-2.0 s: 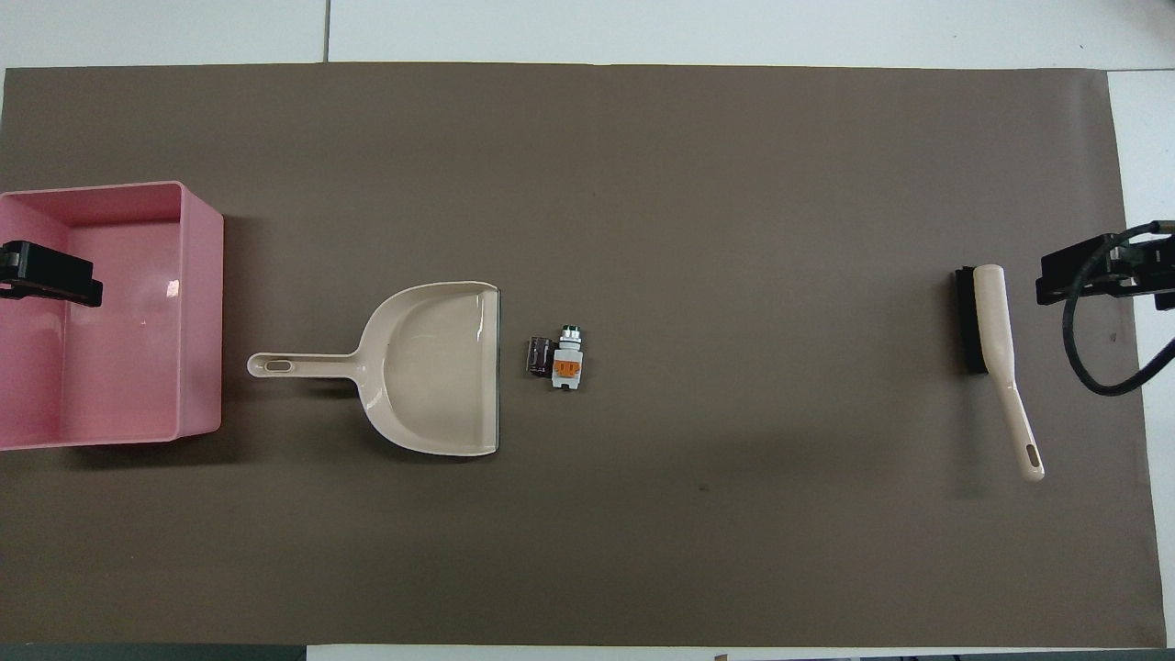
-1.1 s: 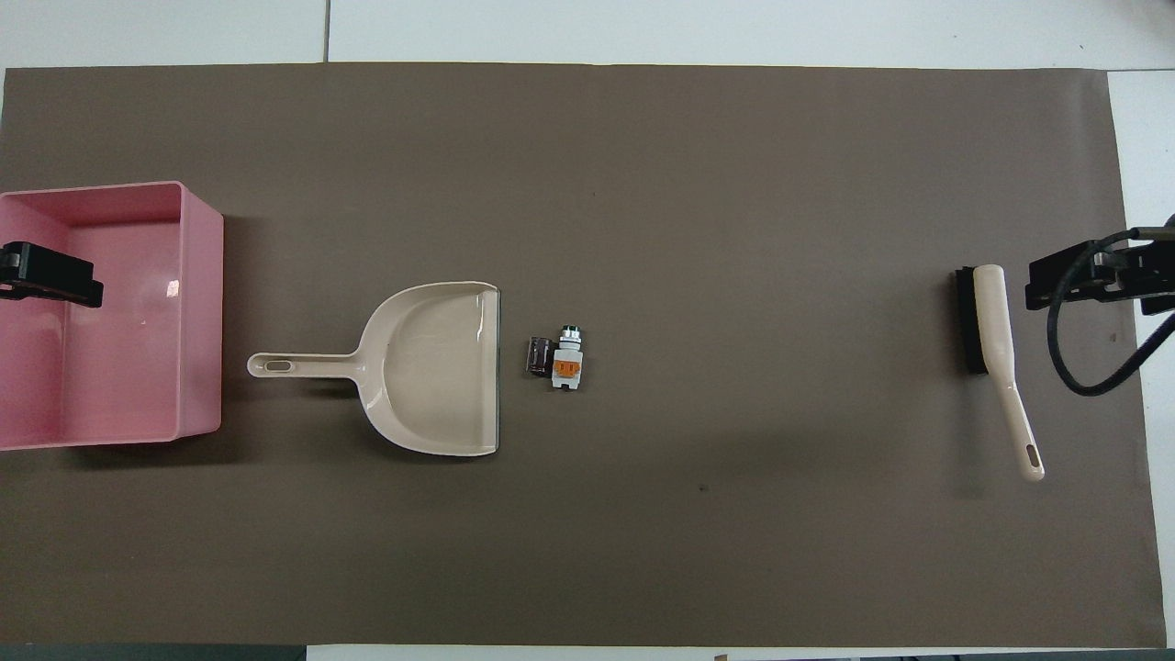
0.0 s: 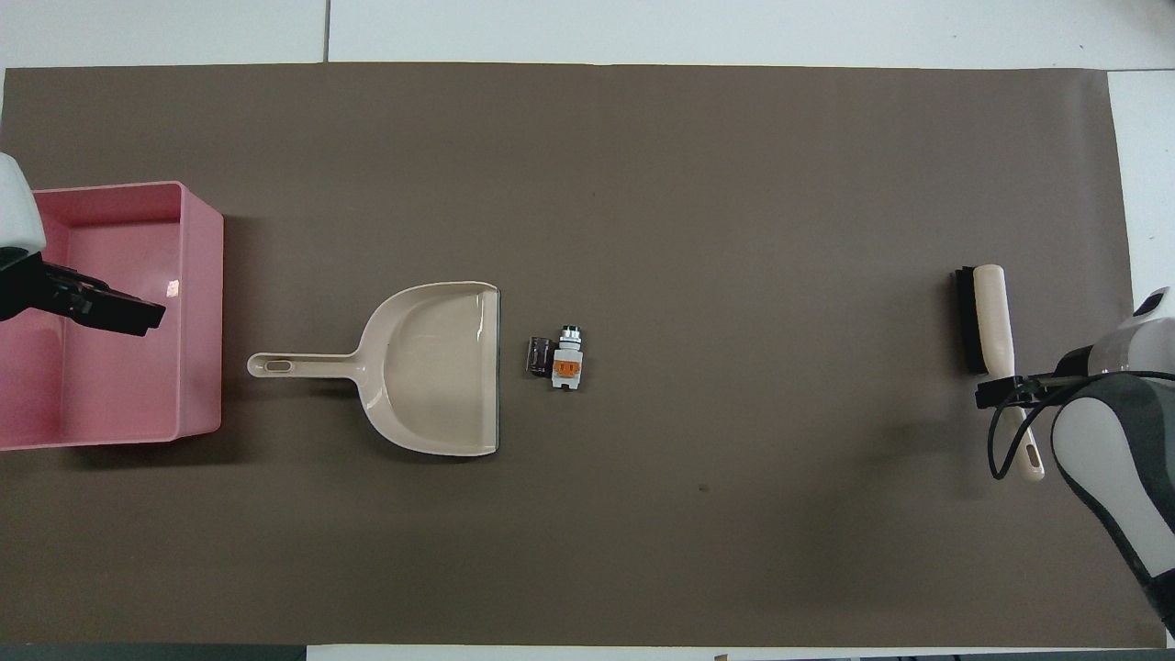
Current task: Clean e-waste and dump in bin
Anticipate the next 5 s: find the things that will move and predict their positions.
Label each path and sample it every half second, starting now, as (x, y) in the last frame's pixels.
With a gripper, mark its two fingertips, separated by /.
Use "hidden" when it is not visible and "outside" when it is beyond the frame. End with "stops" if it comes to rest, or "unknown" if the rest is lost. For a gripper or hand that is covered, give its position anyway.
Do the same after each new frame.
beige hand brush with black bristles: (997, 360) (997, 360) (997, 360) (995, 360) (988, 354) (854, 346) (742, 359) (640, 348) (591, 377) (527, 411) (480, 418)
small black capacitor: (540, 356) (540, 356) (540, 356) (540, 356) (540, 356) (540, 356) (540, 356) (540, 356) hidden (481, 347) (410, 350)
white push-button switch with orange and green sides: (567, 360) (567, 360) (567, 360) (567, 360) (567, 360) (567, 360) (567, 360) (567, 360) hidden (499, 364) (448, 382)
robot's left gripper: (147, 311)/(61, 279) (231, 361)/(195, 293) (305, 404)/(299, 336) (317, 411)/(312, 345) (319, 407)/(315, 344) (328, 388)/(327, 366) (338, 391)/(337, 368) (330, 394)/(329, 371) (337, 407)/(335, 384) stops
robot's right gripper: (1053, 395)/(983, 398) (1043, 409)/(978, 410) (1036, 416)/(981, 416) (1014, 417)/(993, 417) (1009, 411)/(991, 412) (896, 393)/(877, 397) (756, 428)/(736, 429) (649, 405)/(630, 407) (634, 440)/(615, 443) (583, 470)/(566, 476) (506, 486)/(487, 490)

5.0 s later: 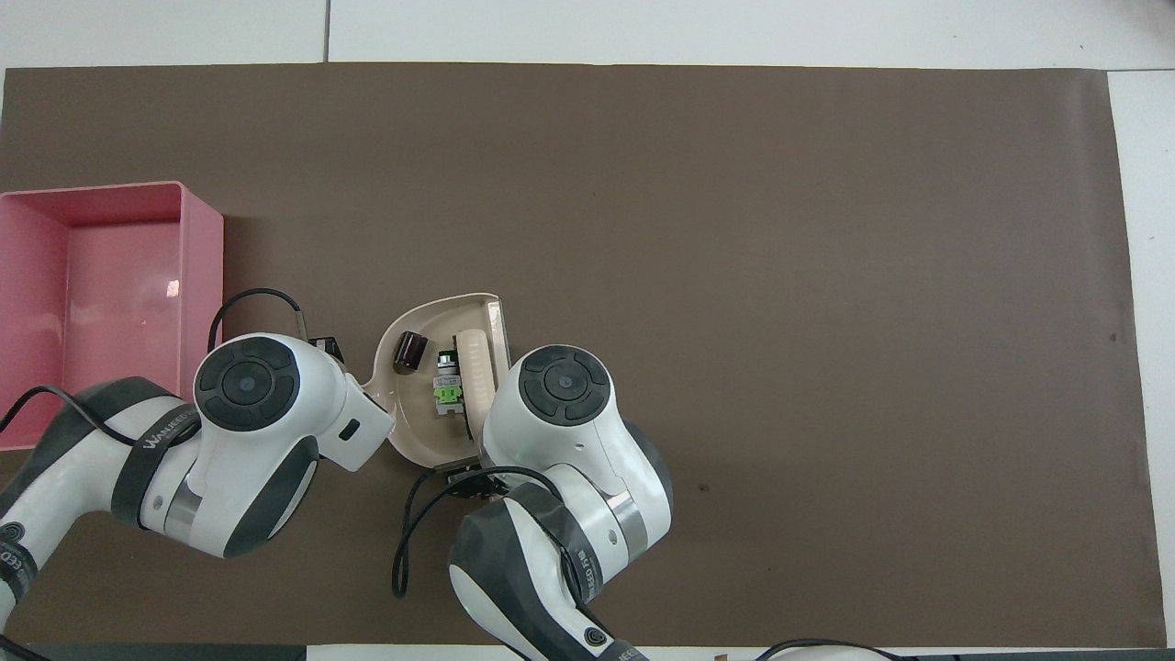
beige dustpan: (422, 384) (423, 375) (406, 350) (331, 295) (197, 252) (76, 240) (12, 244) (6, 267) (2, 268) (7, 247) (114, 254)
beige hand brush with black bristles: (479, 419) (514, 412) (633, 390) (837, 331) (981, 318) (982, 351) (986, 358) stops
small black capacitor: (409, 351) (417, 341) (399, 312) (329, 262) (199, 223) (65, 214) (6, 210) (21, 265) (92, 319) (85, 322) (69, 318)
white push-button switch with orange and green sides: (448, 382) (452, 377) (433, 349) (359, 298) (225, 256) (96, 244) (20, 244) (51, 284) hidden hidden hidden
robot's left gripper: (340, 408)/(337, 385) (342, 396)/(341, 373) (321, 364)/(321, 341) (253, 315)/(254, 291) (95, 287)/(95, 261) outside outside outside outside outside outside
robot's right gripper: (506, 486)/(488, 490) (521, 489)/(501, 491) (646, 462)/(623, 462) (866, 386)/(843, 386) (1011, 382)/(990, 383) (1007, 409)/(988, 411) (1012, 414)/(993, 416) (1017, 417)/(998, 419) (1013, 420)/(993, 421) (1050, 396)/(983, 403) (1109, 300)/(1021, 305)

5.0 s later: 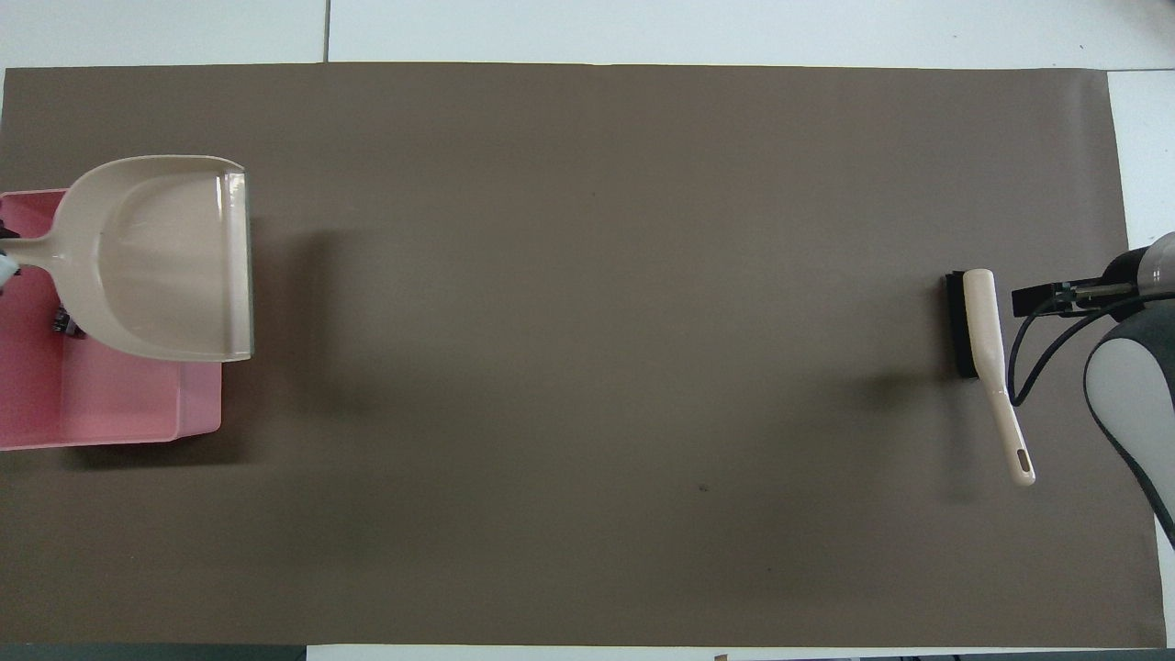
beige dustpan: (125, 255) (305, 303) (407, 340) (418, 340) stops
robot's left gripper: (8, 267)/(8, 238) (209, 303)/(212, 278) (323, 336)/(326, 313) (313, 350)/(317, 290) (194, 313)/(181, 240) (170, 303)/(128, 237) (180, 298)/(112, 250) (178, 296)/(98, 261) (191, 315)/(101, 290) (149, 321)/(51, 296) (110, 319)/(11, 303)
robot's right gripper: (1112, 297)/(1023, 301) outside/(1116, 298) outside/(1081, 297) (1173, 304)/(1063, 294) outside/(1088, 296) outside/(1076, 296) outside/(1080, 304) outside/(1074, 297) stops

